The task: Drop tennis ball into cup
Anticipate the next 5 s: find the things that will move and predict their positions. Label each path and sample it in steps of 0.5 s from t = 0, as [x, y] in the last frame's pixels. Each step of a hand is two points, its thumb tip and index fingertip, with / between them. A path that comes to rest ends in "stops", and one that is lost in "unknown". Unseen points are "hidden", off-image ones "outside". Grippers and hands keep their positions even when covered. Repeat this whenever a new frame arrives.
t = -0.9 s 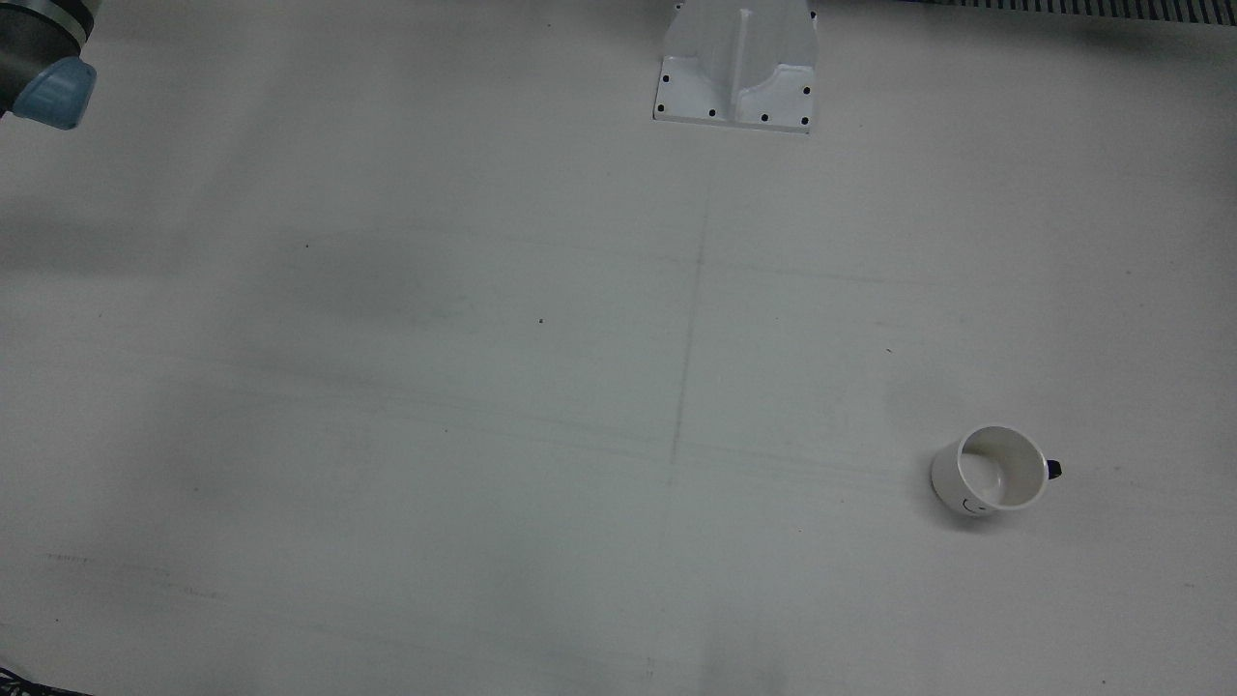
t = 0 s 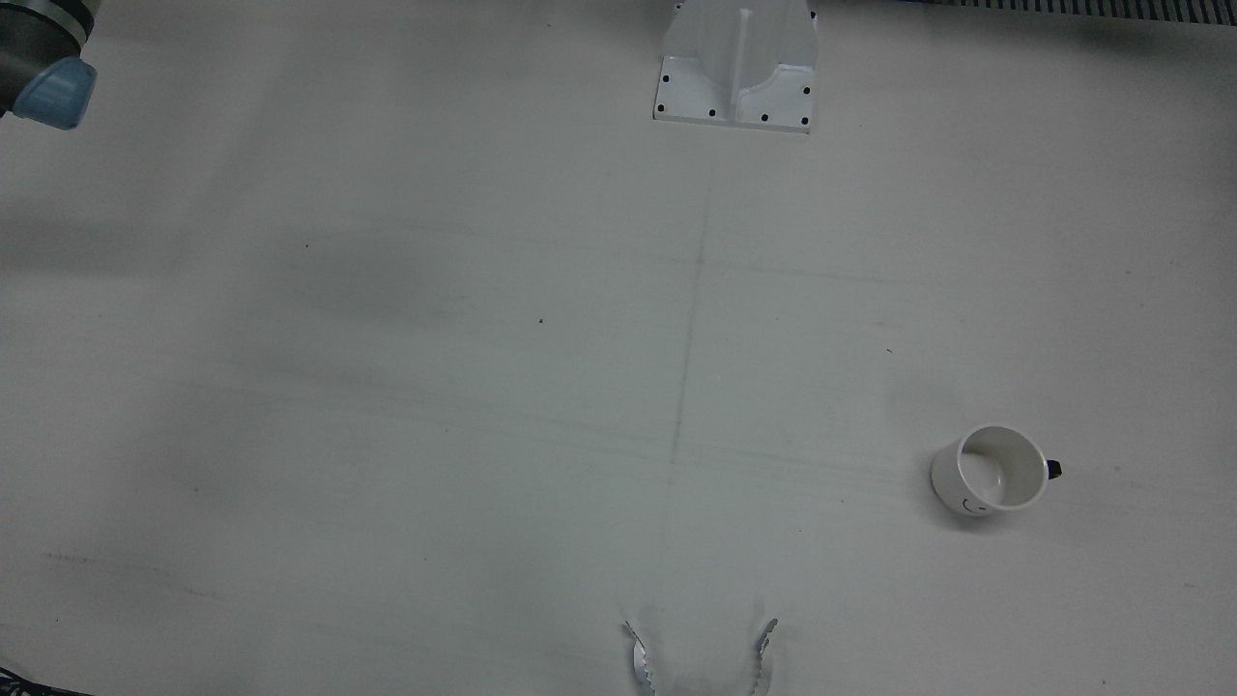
yellow-green tennis ball: hidden hidden hidden hidden [1235, 466] hidden hidden hidden hidden hidden [1136, 434]
five-fingered robot hand: outside outside outside outside [1235, 425]/[1187, 478] outside outside outside outside outside [1125, 388]/[1063, 423]

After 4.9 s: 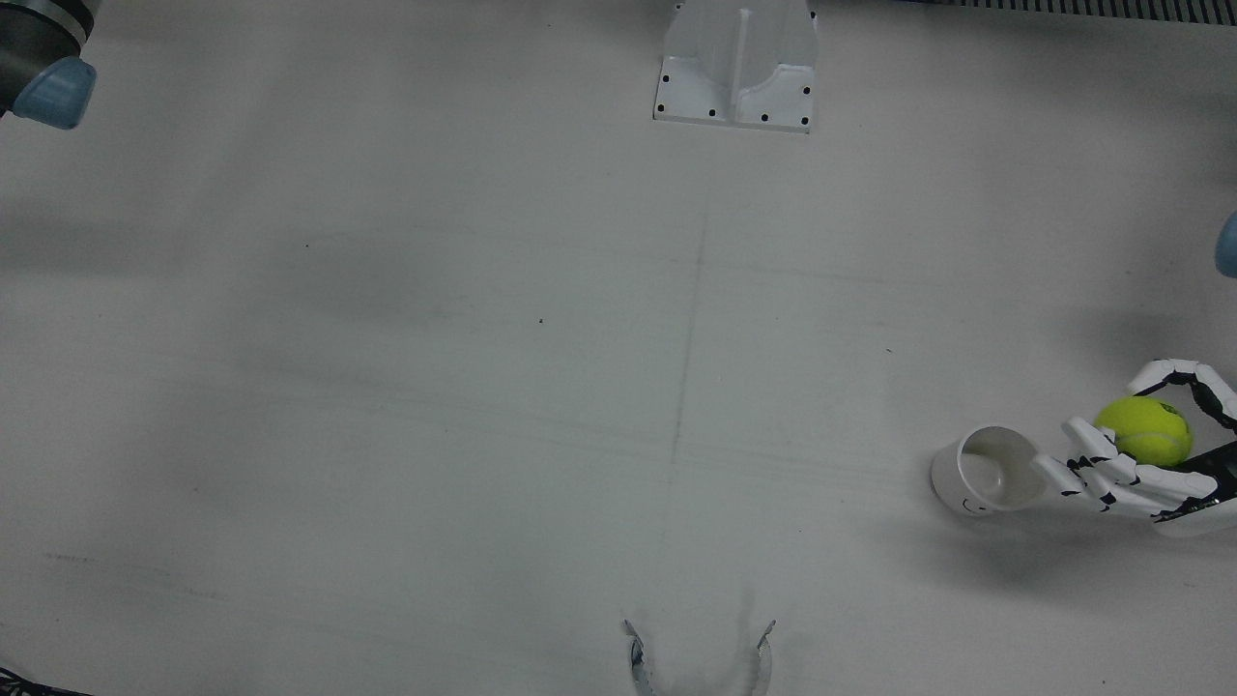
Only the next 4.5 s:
yellow-green tennis ball: [1142, 435] [1117, 433] [1092, 431] [1065, 430] [1037, 433] [1031, 430] [1020, 440] [1006, 457] [992, 475] [988, 477]
five-fingered robot hand: [1131, 389]/[1069, 423] [1108, 387]/[1044, 423] [1085, 386]/[1018, 422] [1059, 386]/[992, 424] [1032, 391]/[963, 434] [1026, 391]/[943, 480] [1031, 381]/[936, 506] [1041, 367]/[938, 519] [1051, 353]/[939, 533] [1083, 341]/[959, 552]

